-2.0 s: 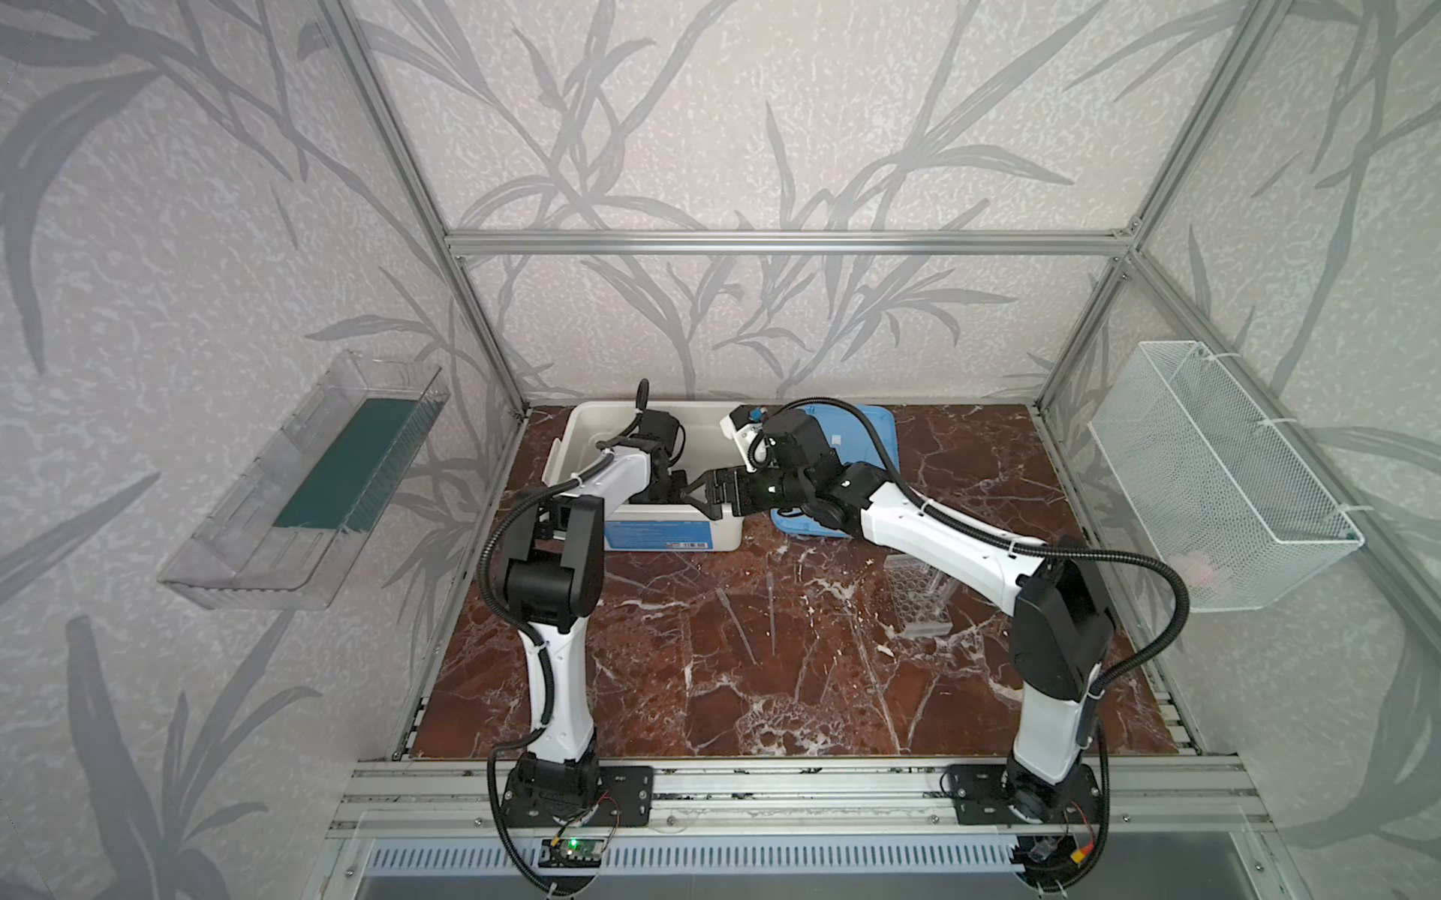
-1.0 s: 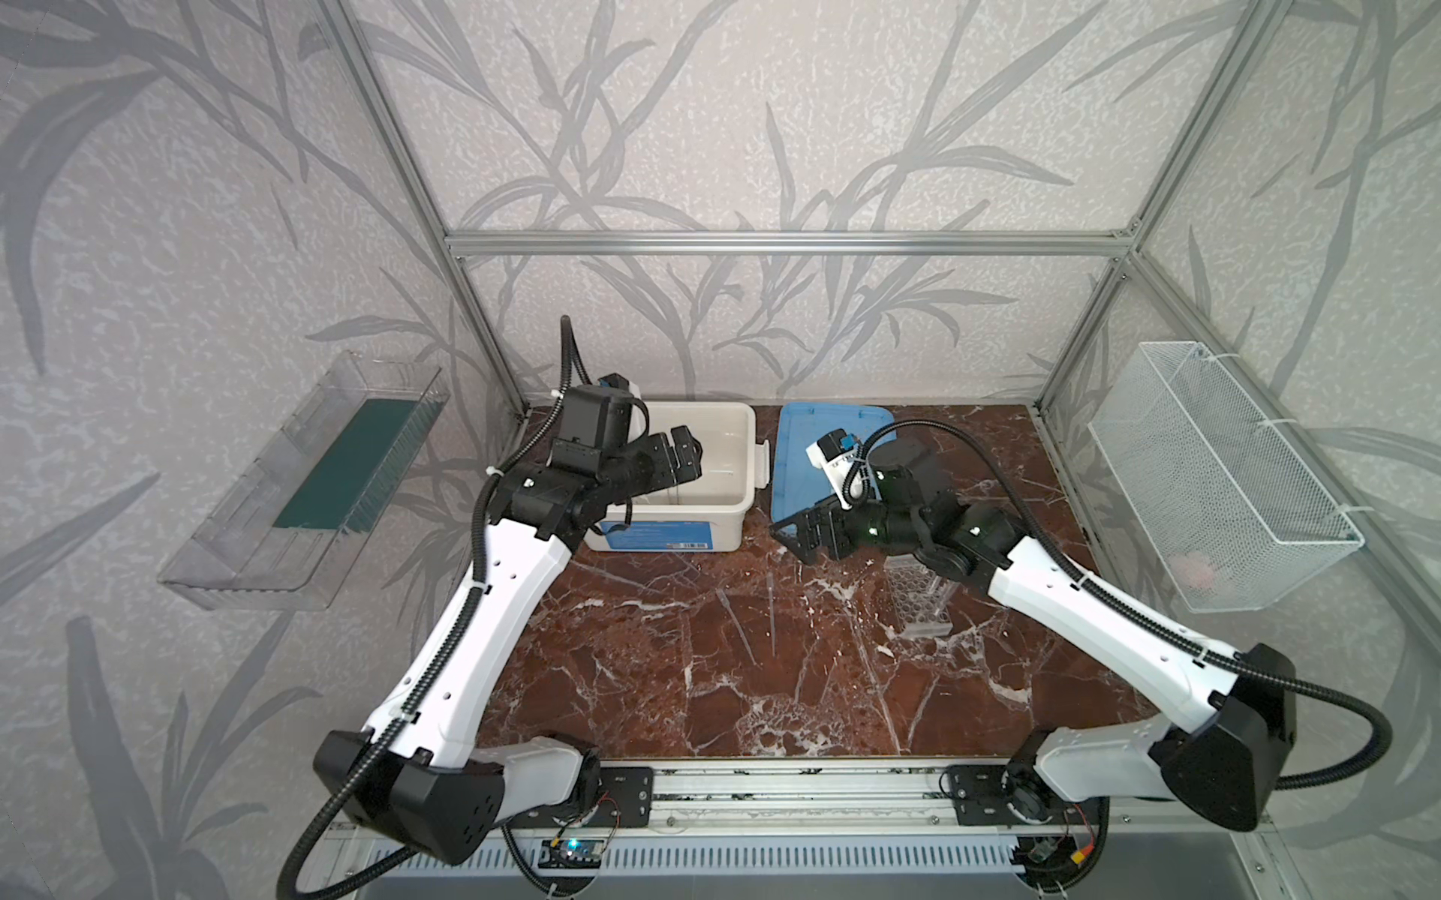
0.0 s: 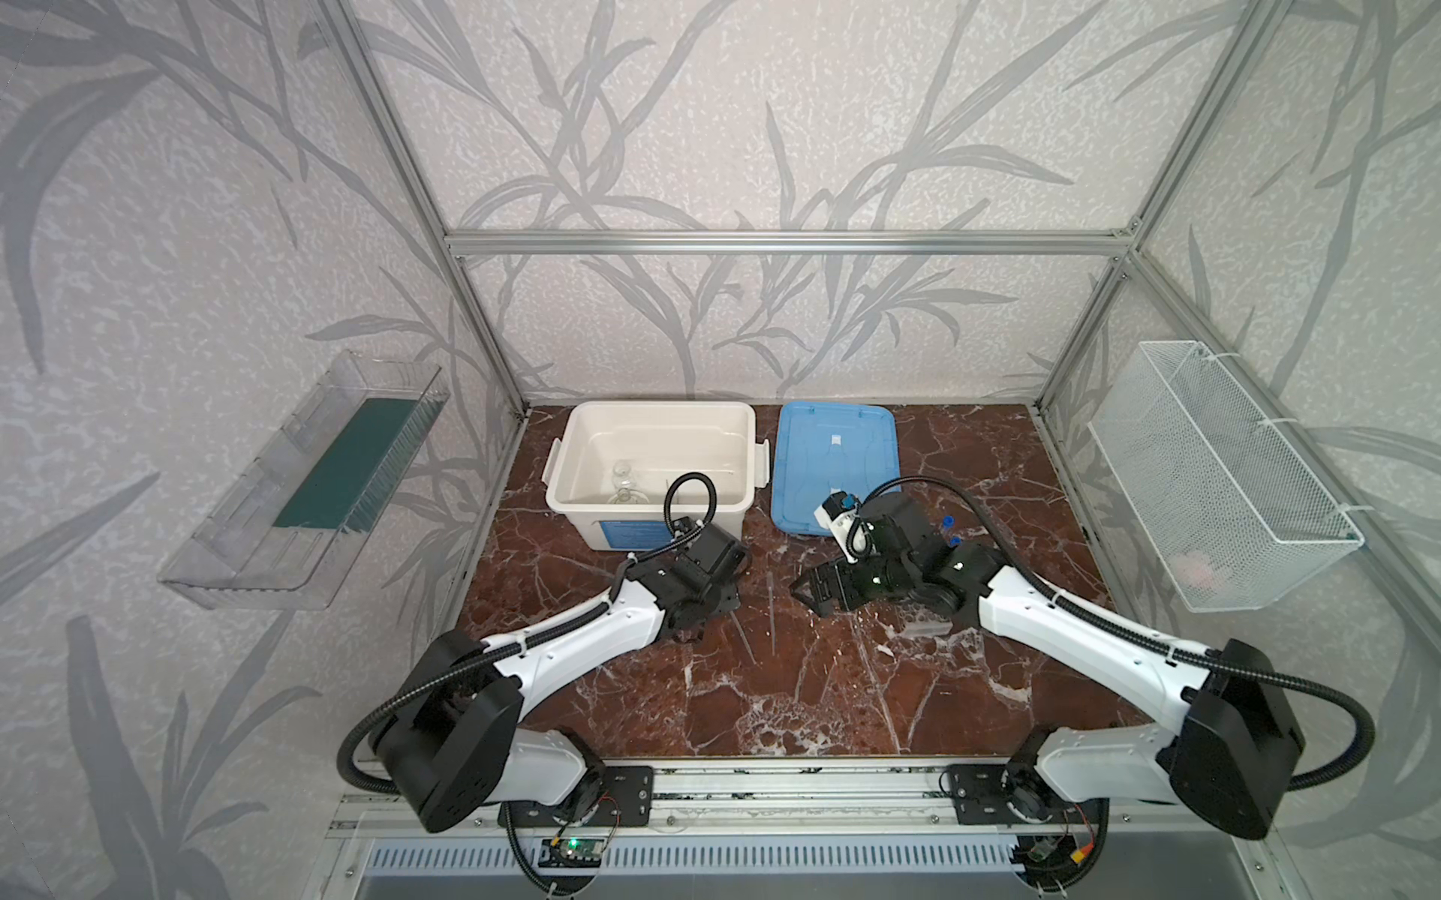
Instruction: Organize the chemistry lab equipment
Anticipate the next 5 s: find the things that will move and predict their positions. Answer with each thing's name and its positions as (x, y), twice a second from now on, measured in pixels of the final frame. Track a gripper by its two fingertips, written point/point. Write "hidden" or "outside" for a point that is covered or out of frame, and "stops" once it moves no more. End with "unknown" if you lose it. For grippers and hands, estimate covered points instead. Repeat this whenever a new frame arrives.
thin clear pipette: (739, 628) (739, 628) (739, 628) (739, 628) (736, 629) (729, 628) (722, 593) (704, 506) (696, 466) hidden hidden
robot's left gripper: (705, 595)/(726, 589) (711, 606)/(727, 601) (716, 604)/(729, 601) (714, 604)/(733, 599) (714, 602)/(719, 601) (716, 587)/(717, 587) (717, 527)/(719, 527) (708, 438)/(709, 438) (712, 446)/(714, 446) (723, 467)/(724, 466) (724, 484)/(725, 484)
robot's right gripper: (792, 590)/(833, 573) (791, 593)/(832, 576) (791, 593)/(833, 574) (791, 593)/(833, 574) (791, 593)/(833, 574) (791, 593)/(833, 574) (777, 551)/(819, 534) (743, 473)/(784, 463) (749, 450)/(789, 450) (757, 464)/(797, 463) (757, 464)/(797, 463)

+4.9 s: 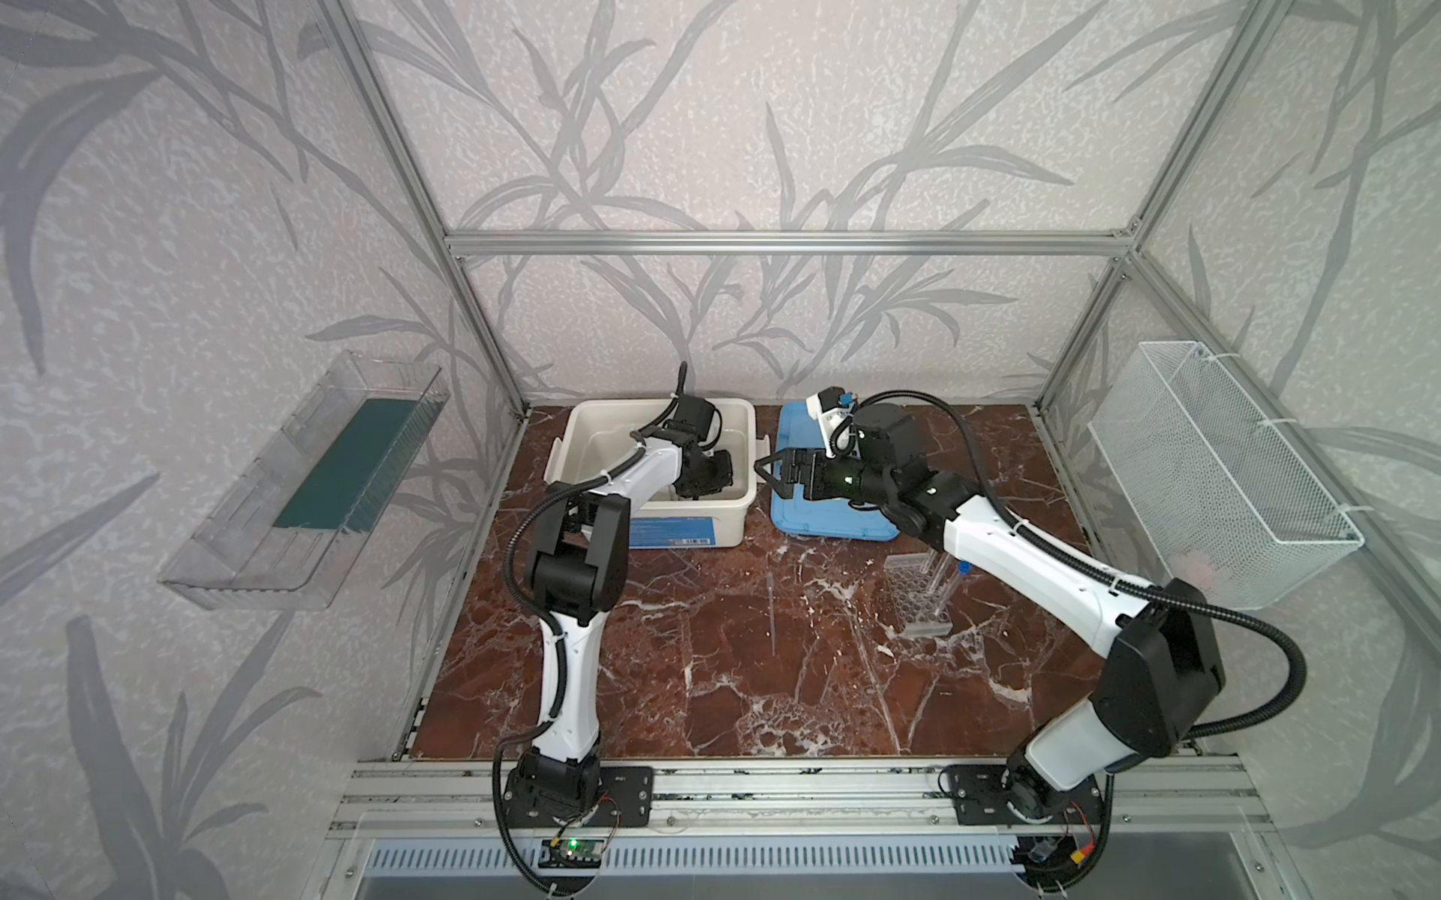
robot's left gripper: (723, 484)/(724, 484) (725, 493)/(727, 492) (719, 499)/(730, 497) (687, 453)/(732, 447) (677, 453)/(738, 447) (697, 553)/(745, 550) (748, 594)/(777, 594) (766, 586)/(786, 586) (763, 583)/(778, 583) (766, 584)/(773, 584) (774, 587)/(775, 587)
robot's right gripper: (757, 464)/(797, 463) (759, 469)/(799, 467) (763, 470)/(803, 468) (775, 466)/(816, 464) (819, 468)/(861, 467) (837, 519)/(876, 516) (841, 560)/(883, 548) stops

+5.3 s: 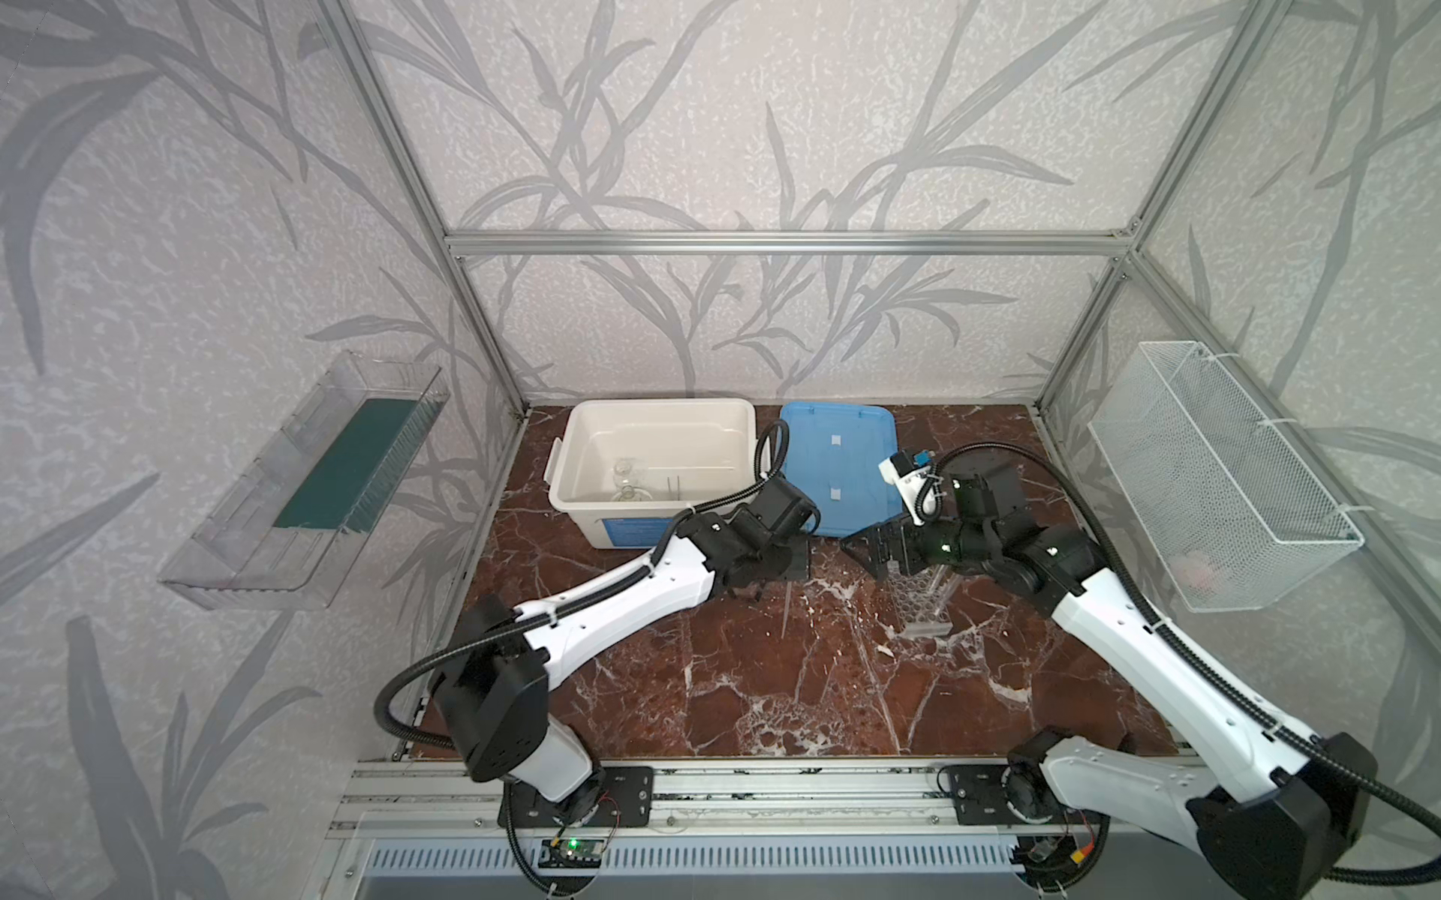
thin glass rod: (788, 592) (725, 475) hidden hidden hidden hidden hidden hidden hidden hidden hidden
robot's left gripper: (793, 556)/(794, 556) (726, 443)/(727, 443) (707, 453)/(708, 453) (719, 457)/(720, 456) (731, 479)/(731, 479) (725, 489)/(734, 486) (707, 480)/(737, 473) (682, 431)/(736, 417) (714, 466)/(768, 454) (788, 522)/(843, 518) (799, 552)/(852, 546)
robot's right gripper: (841, 545)/(883, 527) (770, 503)/(813, 487) (741, 477)/(785, 466) (755, 488)/(800, 479) (765, 503)/(810, 494) (767, 505)/(812, 495) (771, 501)/(816, 492) (805, 473)/(853, 466) (881, 448)/(934, 448) (887, 478)/(937, 478) (890, 487)/(929, 486)

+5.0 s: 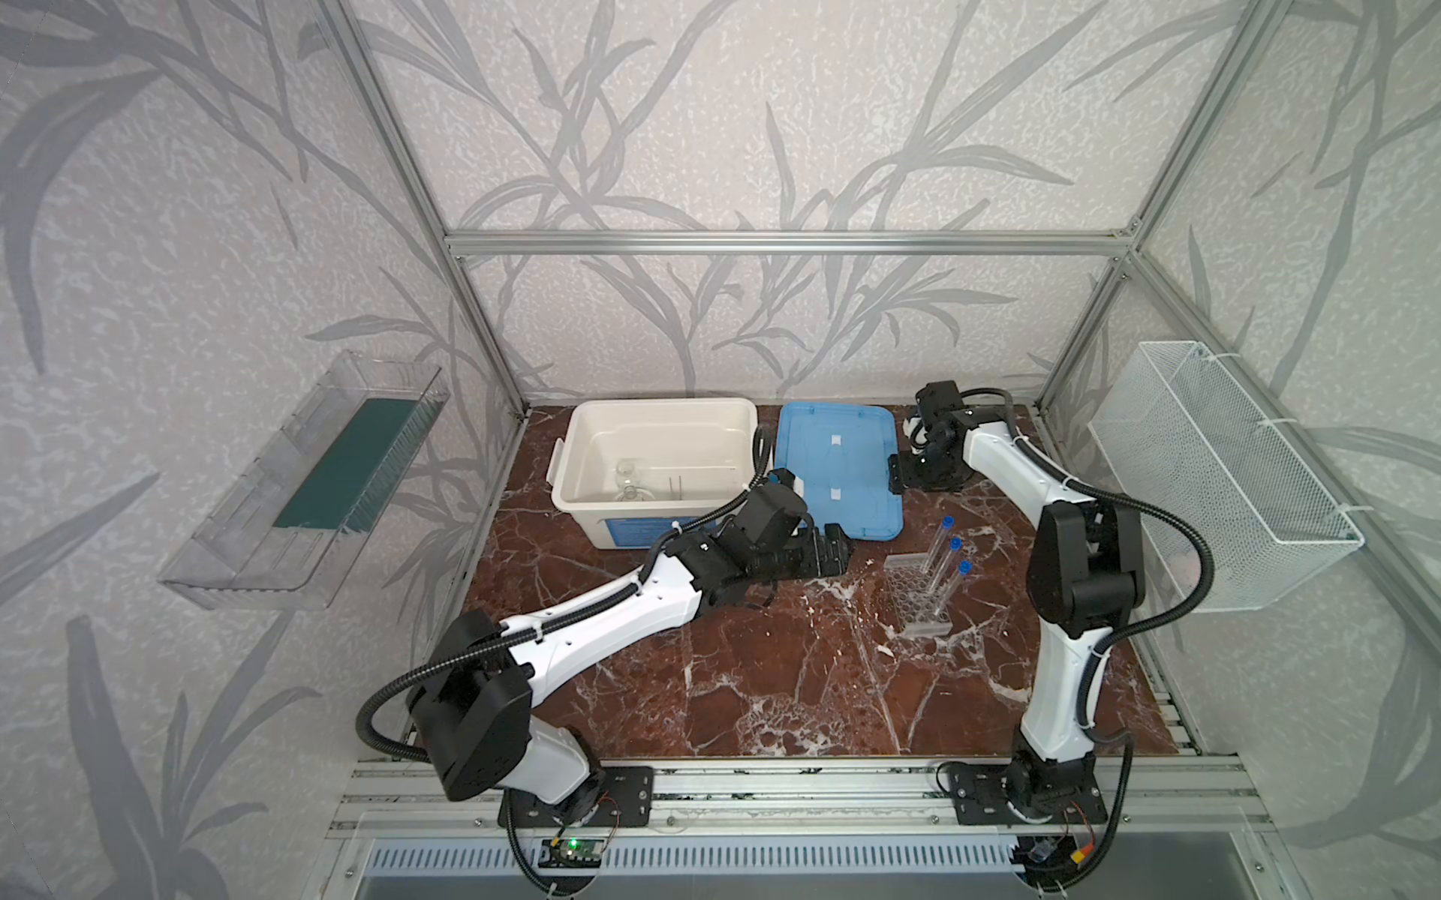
blue plastic lid: (835, 468) (835, 468) (835, 468) (835, 468) (834, 471) (838, 466) (857, 445) (885, 418) (881, 414) stops
robot's left gripper: (799, 552)/(852, 546) (803, 560)/(855, 552) (804, 563)/(856, 556) (805, 564)/(857, 556) (804, 564)/(856, 556) (803, 563)/(855, 555) (802, 557)/(854, 549) (788, 529)/(842, 527) (760, 490)/(810, 491) (793, 473)/(818, 473) (802, 472)/(809, 472)
robot's right gripper: (890, 487)/(930, 486) (893, 497)/(913, 497) (893, 500)/(909, 500) (894, 500)/(905, 501) (897, 507)/(905, 507) (898, 500)/(900, 500) (921, 472)/(923, 472) (958, 466)/(961, 466) (963, 463)/(965, 464) (947, 479)/(948, 480) (936, 480)/(939, 481)

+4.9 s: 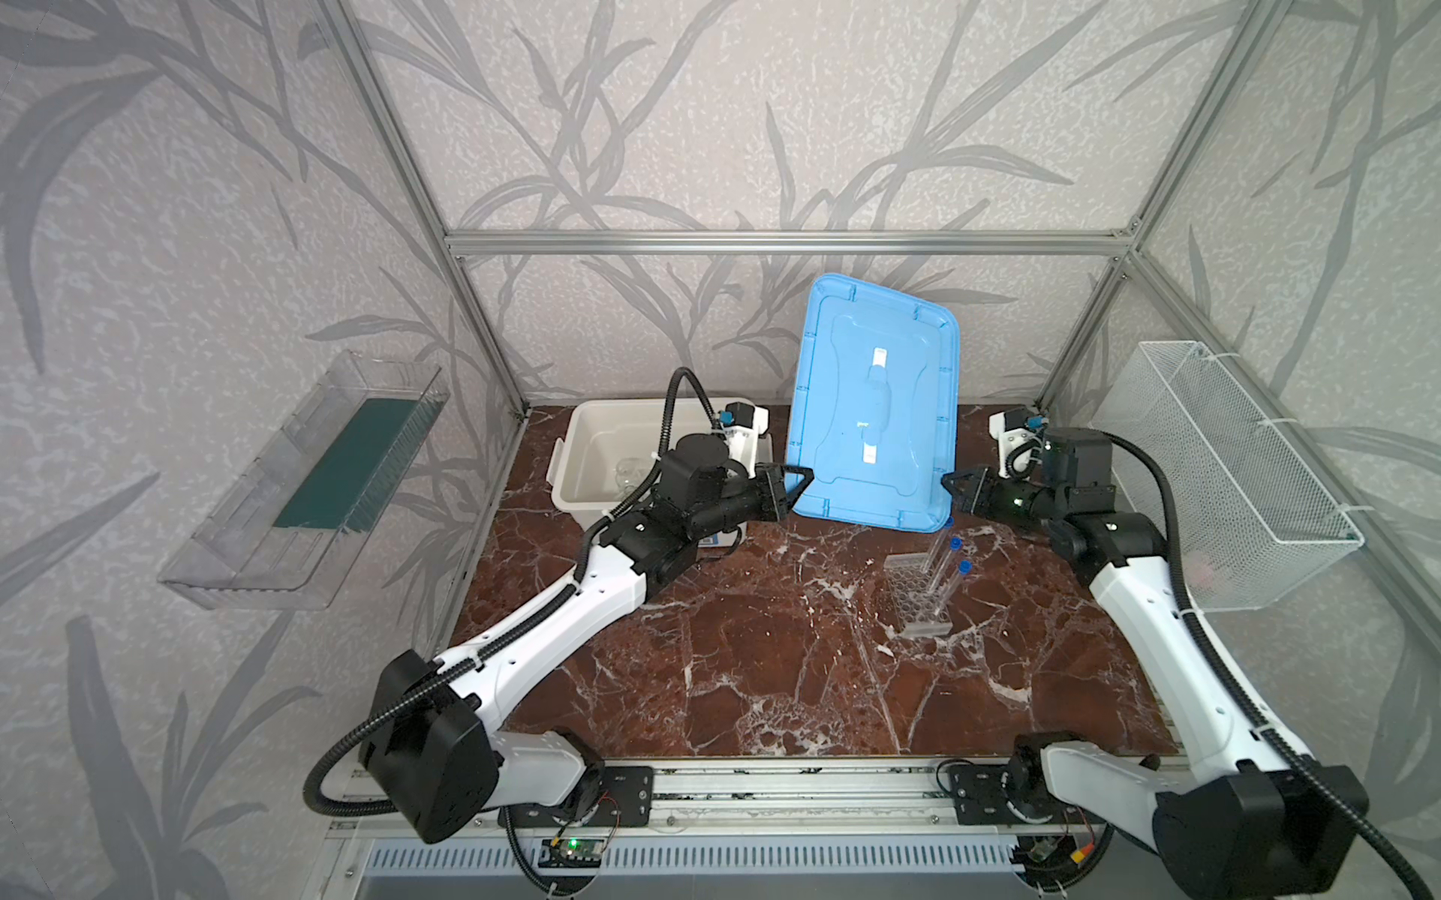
blue plastic lid: (874, 405) (870, 412) (867, 419) (864, 428) (860, 443) (856, 458) (847, 466) (813, 442) (779, 419) (765, 417) (757, 422)
robot's left gripper: (803, 473)/(811, 473) (780, 491)/(789, 493) (767, 474)/(776, 480) (770, 491)/(778, 499) (789, 506)/(796, 514) (797, 520)/(804, 528) (801, 532)/(838, 570) (773, 488)/(820, 507) (690, 503)/(732, 495) (648, 519)/(691, 504) (626, 489)/(671, 472)
robot's right gripper: (941, 479)/(943, 480) (913, 450)/(955, 465) (936, 345)/(966, 369) (914, 369)/(942, 402) (912, 407)/(934, 433) (922, 413)/(933, 427) (922, 411)/(927, 418) (954, 398)/(958, 403) (863, 369)/(867, 372) (831, 376)/(835, 380) (830, 399)/(833, 404)

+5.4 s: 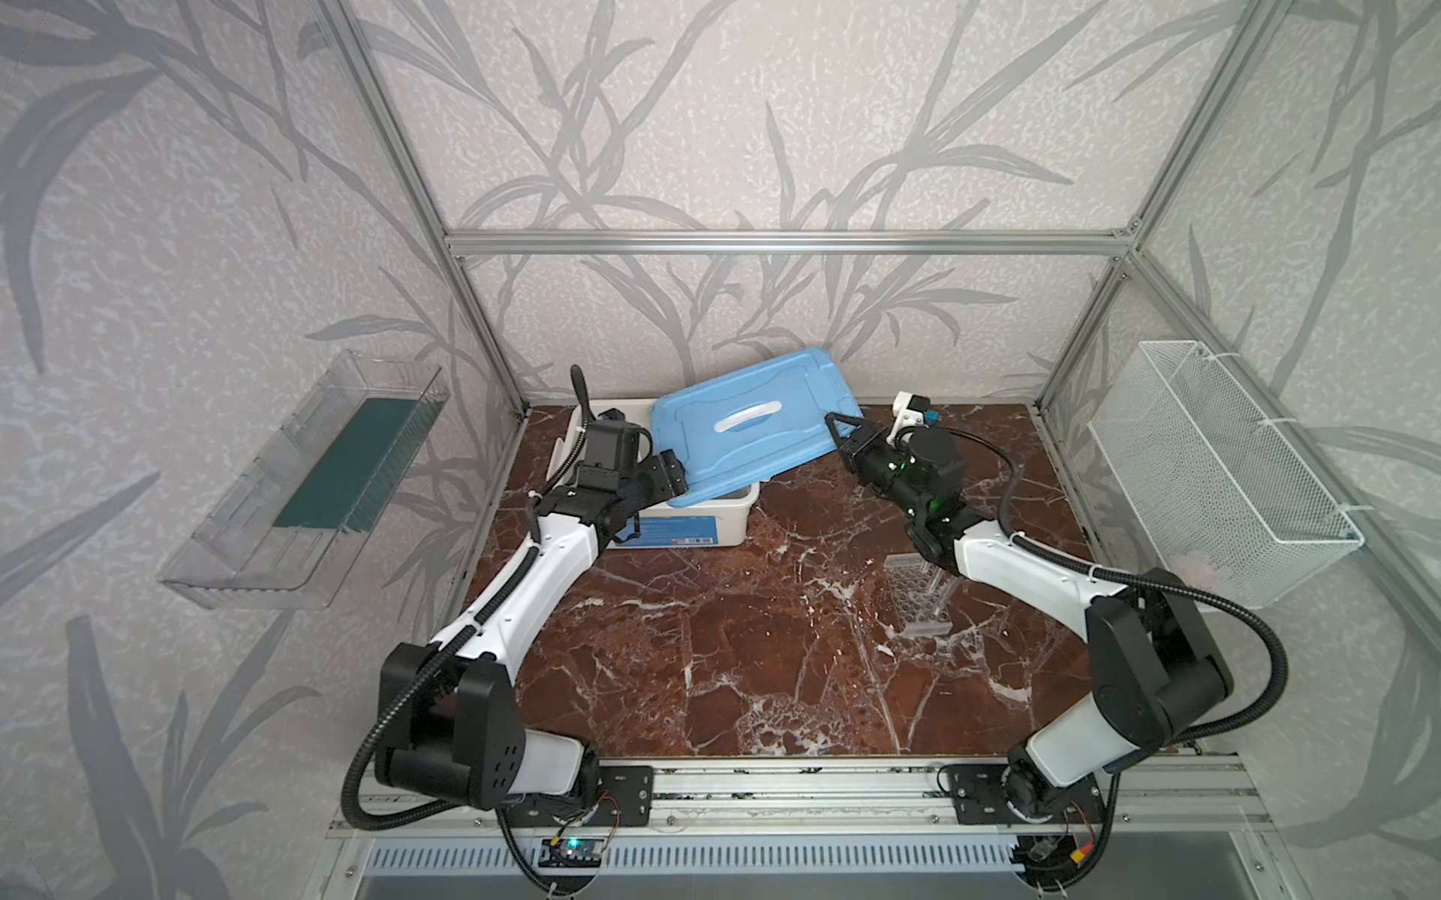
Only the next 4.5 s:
blue plastic lid: (750, 425) (720, 448) (707, 463) (698, 460) (687, 454) (680, 454) (678, 454) (668, 450) stops
robot's left gripper: (639, 483)/(682, 468) (621, 476)/(661, 463) (606, 468)/(646, 457) (601, 453)/(640, 443) (588, 438)/(630, 428) (577, 439)/(625, 429) (570, 437)/(616, 426) (570, 434)/(615, 423) (553, 451)/(604, 436) (550, 461)/(603, 441)
robot's right gripper: (826, 418)/(829, 424) (801, 450)/(805, 458) (784, 474)/(795, 487) (769, 481)/(787, 497) (745, 480)/(768, 494) (739, 486)/(770, 502) (756, 484)/(787, 490) (744, 485)/(769, 489) (748, 473)/(774, 475) (750, 467)/(773, 468)

